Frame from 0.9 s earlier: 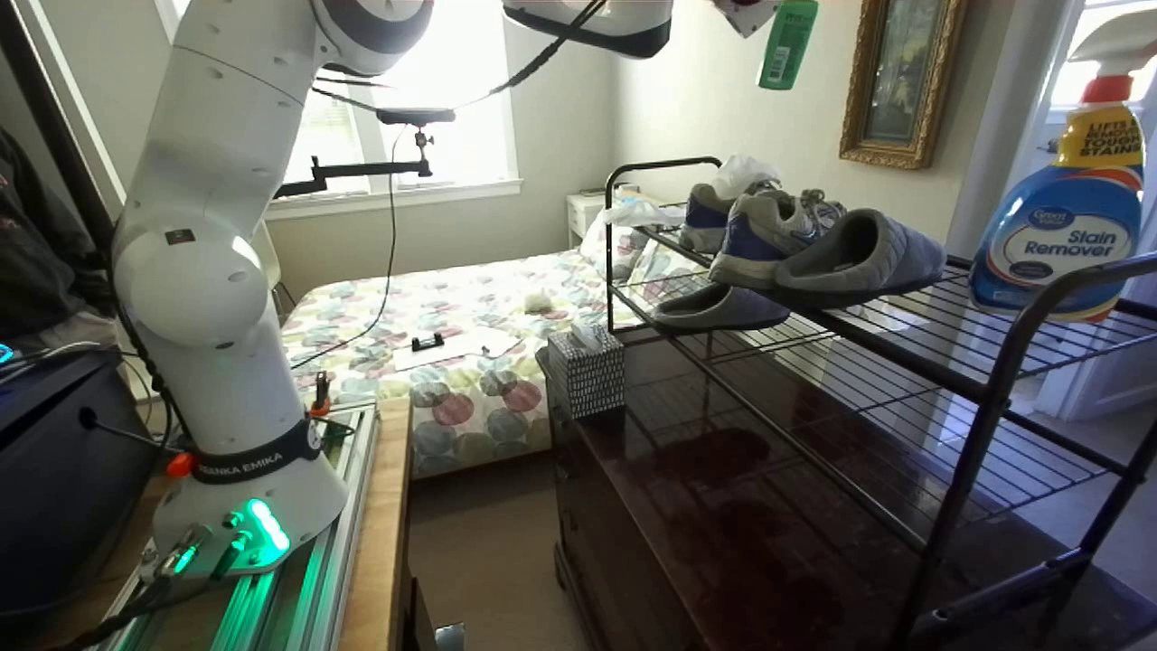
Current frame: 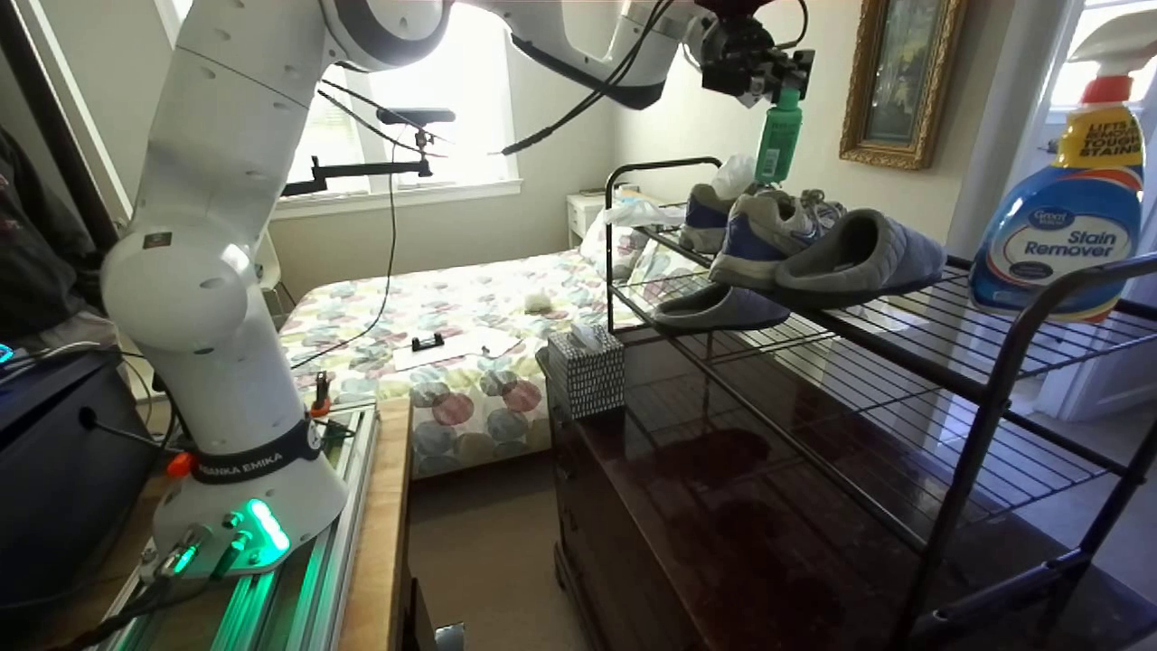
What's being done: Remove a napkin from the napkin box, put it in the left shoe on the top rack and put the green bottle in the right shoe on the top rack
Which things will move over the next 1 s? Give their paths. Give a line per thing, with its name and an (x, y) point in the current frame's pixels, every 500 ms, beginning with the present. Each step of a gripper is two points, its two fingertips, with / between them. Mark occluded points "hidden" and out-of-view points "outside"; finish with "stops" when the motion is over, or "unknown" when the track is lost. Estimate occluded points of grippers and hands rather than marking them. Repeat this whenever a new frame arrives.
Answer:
green bottle: (779, 136) (780, 166) (774, 183)
gripper: (803, 84)/(781, 88) (807, 116)/(785, 119) (799, 138)/(779, 139)

